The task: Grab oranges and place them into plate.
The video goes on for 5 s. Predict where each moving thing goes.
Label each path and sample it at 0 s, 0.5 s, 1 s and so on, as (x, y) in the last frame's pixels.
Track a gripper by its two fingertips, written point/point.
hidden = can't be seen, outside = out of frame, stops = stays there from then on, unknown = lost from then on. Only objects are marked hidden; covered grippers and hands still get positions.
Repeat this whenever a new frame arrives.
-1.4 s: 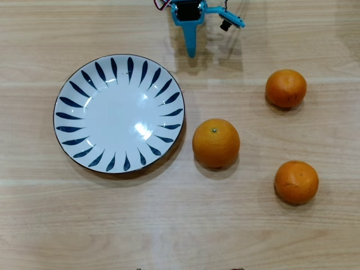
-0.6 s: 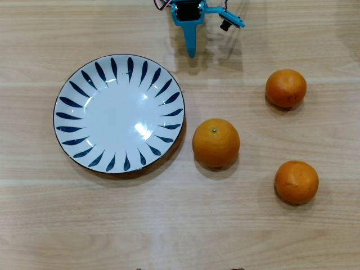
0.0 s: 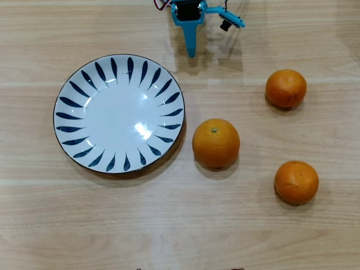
large orange: (216, 143) (216, 143) (216, 143) (216, 143) (216, 143) (216, 143) (216, 143) (216, 143) (216, 143) (217, 148) (218, 151)
gripper: (191, 60)/(191, 60) (191, 60)/(191, 60) (191, 60)/(191, 60) (190, 48)/(190, 48) (213, 67)/(213, 67) (228, 73)/(228, 73) (248, 91)/(223, 100) (251, 117)/(222, 126) (240, 136)/(211, 143) (235, 145)/(207, 151) (244, 144)/(213, 150)

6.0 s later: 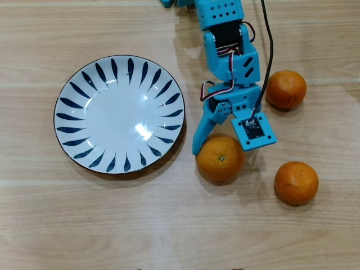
large orange: (220, 157) (222, 153) (209, 142) (123, 87) (114, 66) (125, 121) (139, 135) stops
gripper: (243, 148)/(211, 154) (242, 149)/(216, 154) (235, 140)/(206, 146) (143, 85)/(113, 82) (131, 67)/(104, 62) (138, 69)/(103, 65) (220, 50)/(220, 50) (286, 54)/(286, 54) (304, 65)/(281, 83) (305, 71)/(280, 85) (304, 83)/(275, 98)

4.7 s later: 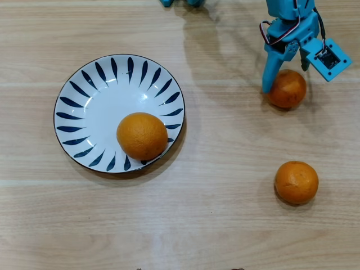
small dark orange: (286, 88) (287, 89) (253, 86) (206, 80) (159, 75) (155, 79) (153, 84) stops
gripper: (302, 75)/(273, 91) (303, 84)/(273, 99) (301, 86)/(281, 96) (259, 79)/(237, 88) (173, 78)/(149, 81) (170, 73)/(133, 78) (195, 77)/(184, 80) (295, 108)/(295, 108) (329, 160)/(329, 160) (333, 175)/(314, 185) (332, 172)/(296, 188)

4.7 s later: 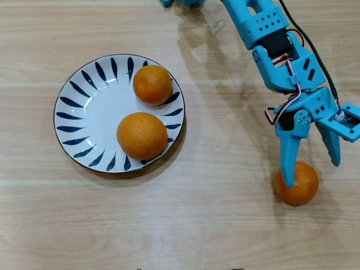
small orange: (296, 182) (296, 182) (296, 182) (295, 182) (294, 181) (282, 168) (209, 130) (136, 92) (93, 88) (85, 95) (85, 94)
gripper: (336, 172)/(303, 190) (328, 174)/(293, 190) (330, 187)/(296, 202) (317, 188)/(283, 201) (317, 189)/(292, 199) (316, 179)/(292, 189) (238, 146)/(211, 154) (131, 96)/(102, 93) (125, 90)/(85, 86) (153, 78)/(152, 78) (189, 57)/(189, 57)

